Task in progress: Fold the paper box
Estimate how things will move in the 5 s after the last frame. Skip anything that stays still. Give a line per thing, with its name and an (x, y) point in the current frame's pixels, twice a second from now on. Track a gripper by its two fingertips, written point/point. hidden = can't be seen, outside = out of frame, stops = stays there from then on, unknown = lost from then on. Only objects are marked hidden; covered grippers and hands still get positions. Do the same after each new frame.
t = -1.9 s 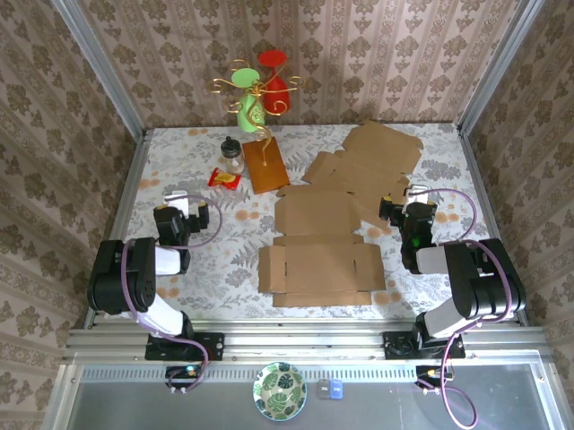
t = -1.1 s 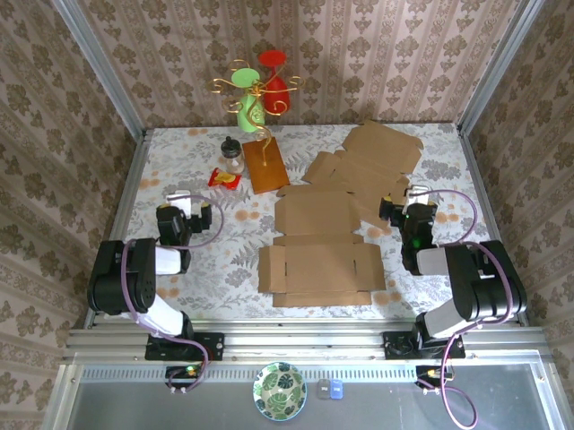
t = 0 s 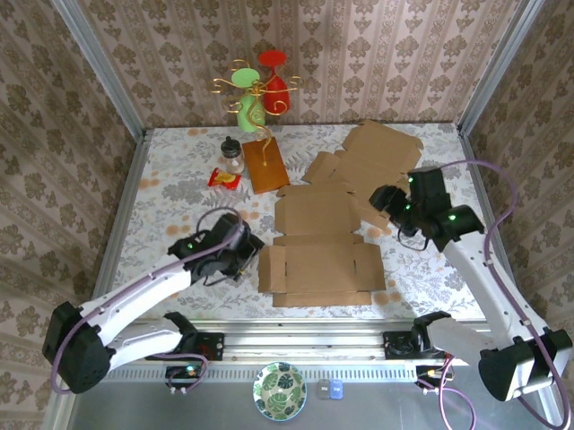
brown cardboard box: (320, 249) (320, 249) (322, 241) (323, 232) (325, 224) (331, 211) (332, 211) (333, 208) (339, 195) (347, 178) (337, 184)
robot's left gripper: (245, 264)/(258, 247) (268, 294)/(279, 275) (274, 289)/(281, 275) (276, 279)/(276, 278) (284, 256)/(284, 256) (296, 242)/(296, 241) (299, 241)/(299, 240) (300, 240)/(300, 239) (301, 240)/(301, 237) (274, 221)/(277, 201) (222, 223)/(229, 204)
robot's right gripper: (375, 199)/(393, 215) (348, 238)/(364, 254) (346, 239)/(361, 255) (346, 240)/(360, 257) (355, 247)/(362, 270) (345, 247)/(350, 269) (344, 240)/(347, 254) (345, 239)/(346, 247) (347, 233)/(348, 234) (351, 174)/(351, 175) (350, 157)/(350, 158)

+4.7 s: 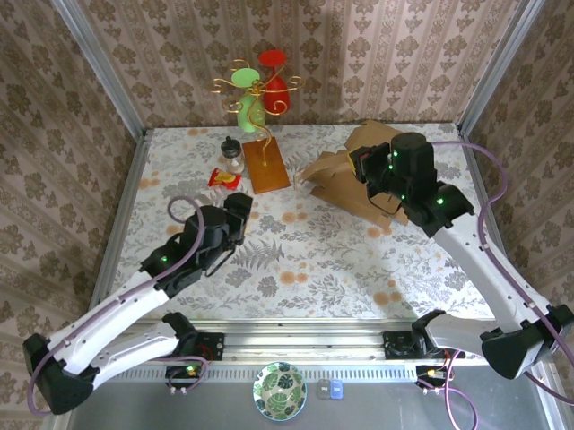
brown cardboard box: (350, 172) (328, 192) (306, 212) (294, 221) (295, 225) (295, 231) (292, 235) (293, 236) (294, 236) stops
robot's left gripper: (246, 217)/(250, 199) (218, 221)/(227, 202) (218, 183)/(232, 166) (250, 183)/(263, 170) (254, 186)/(266, 174) (213, 203)/(226, 192) (206, 234)/(215, 227) (211, 235)/(220, 230) (217, 226)/(228, 225) (230, 229)/(242, 231) (241, 225)/(251, 228)
robot's right gripper: (350, 156)/(350, 156) (342, 167)/(342, 168) (294, 173)/(295, 174) (286, 171)/(287, 172) (285, 177)/(285, 177) (282, 185)/(282, 186) (277, 192)/(277, 193) stops

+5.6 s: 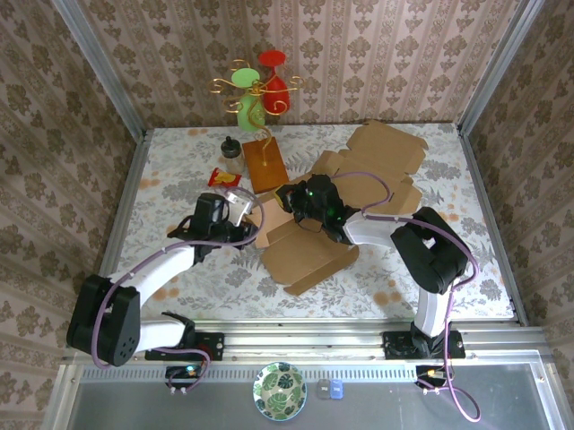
brown cardboard box: (300, 238) (299, 237) (300, 236) (300, 236) (300, 236) (299, 235) (299, 235) (296, 233) (295, 213) (294, 188) (291, 175)
robot's left gripper: (249, 225)/(256, 229) (248, 224)/(257, 228) (255, 225)/(262, 227) (256, 224)/(264, 226) (256, 224)/(263, 225) (259, 223)/(264, 223) (259, 222)/(260, 222) (254, 217)/(255, 217) (250, 207)/(251, 207) (261, 193)/(261, 193) (272, 183)/(272, 182)
robot's right gripper: (275, 192)/(275, 193) (275, 192)/(275, 193) (279, 194)/(279, 195) (280, 196)/(281, 197) (281, 196)/(281, 196) (282, 195)/(282, 195) (283, 194)/(284, 197) (306, 181)/(311, 202) (364, 158)/(372, 179) (359, 142)/(374, 151) (349, 132)/(362, 136)

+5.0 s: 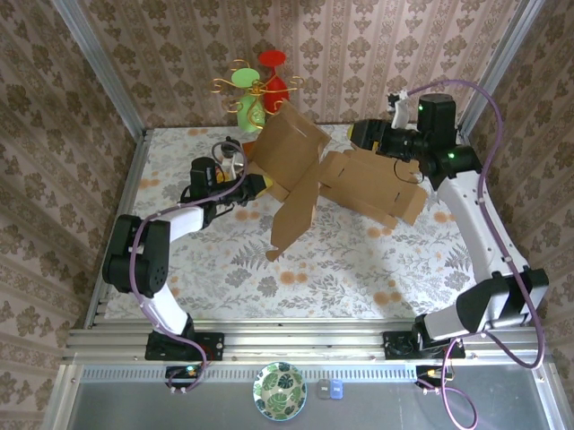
brown cardboard box: (291, 175) (298, 185) (300, 194) (302, 199) (305, 202) (311, 205) (319, 208) (320, 215) (313, 225) (306, 235) (303, 239)
robot's left gripper: (272, 183)/(272, 183) (278, 192)/(278, 191) (280, 198)/(280, 198) (280, 199)/(281, 199) (279, 200)/(280, 199) (277, 203)/(278, 203) (278, 202)/(279, 202) (279, 203)/(280, 203) (273, 219)/(275, 219) (270, 225)/(273, 224) (272, 224)/(273, 224)
robot's right gripper: (349, 132)/(361, 136) (328, 127)/(337, 130) (320, 140)/(329, 140) (315, 152)/(326, 149) (315, 164)/(327, 157) (323, 164)/(331, 159) (339, 161)/(340, 160) (342, 163)/(343, 162) (340, 193)/(341, 193) (337, 203)/(338, 203) (337, 204)/(338, 204)

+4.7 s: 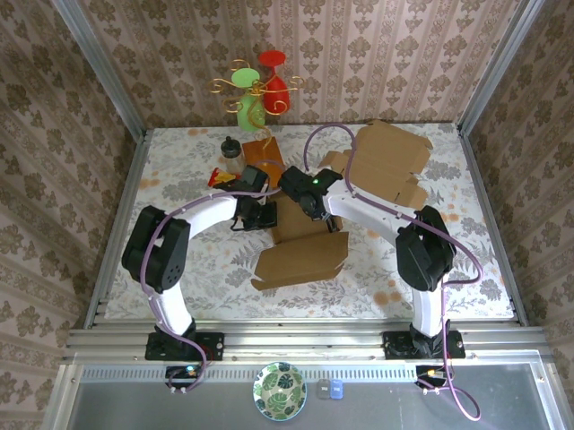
brown cardboard box: (303, 239) (302, 238) (303, 235) (304, 231) (305, 226) (297, 225) (289, 224) (294, 224) (300, 224) stops
robot's left gripper: (272, 224)/(273, 224) (265, 227)/(275, 225) (264, 228)/(280, 224) (244, 202)/(258, 197) (212, 225)/(218, 221) (253, 241)/(258, 238) (262, 235)/(266, 232) (264, 219)/(269, 215) (267, 214)/(273, 211) stops
robot's right gripper: (336, 203)/(337, 203) (337, 205)/(338, 205) (341, 209)/(342, 209) (350, 222)/(351, 222) (346, 243)/(347, 244) (325, 254)/(326, 255) (312, 253)/(319, 263) (305, 217)/(318, 232) (287, 193)/(306, 198) (274, 195)/(290, 195) (270, 198)/(278, 198)

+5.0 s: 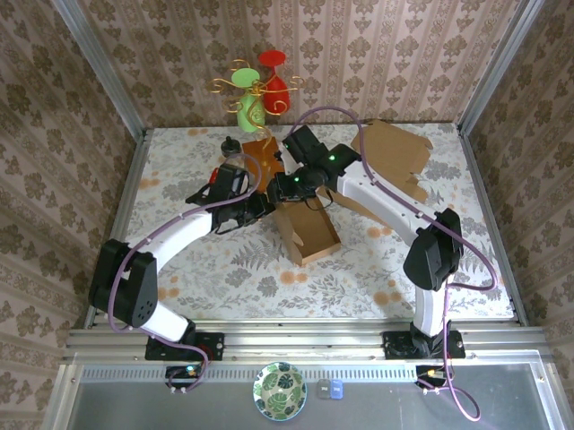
brown cardboard box: (302, 224) (309, 227) (310, 230) (312, 233) (313, 236) (311, 234) (306, 229) (296, 218) (293, 216) (292, 213) (287, 210)
robot's left gripper: (268, 212)/(274, 208) (259, 212)/(267, 209) (240, 213)/(251, 210) (245, 227)/(260, 232) (260, 227)/(274, 236) (268, 230)/(269, 230) (260, 219)/(260, 220) (252, 213)/(252, 214) (249, 210)/(250, 210) (249, 204)/(249, 204) (246, 195)/(246, 195)
robot's right gripper: (270, 198)/(278, 198) (280, 194)/(281, 194) (300, 183)/(301, 184) (308, 187)/(308, 187) (310, 187)/(310, 188) (311, 188)/(311, 188) (318, 174)/(343, 184) (338, 210)/(358, 198) (328, 190)/(343, 176) (321, 177)/(328, 169) (318, 176)/(321, 174)

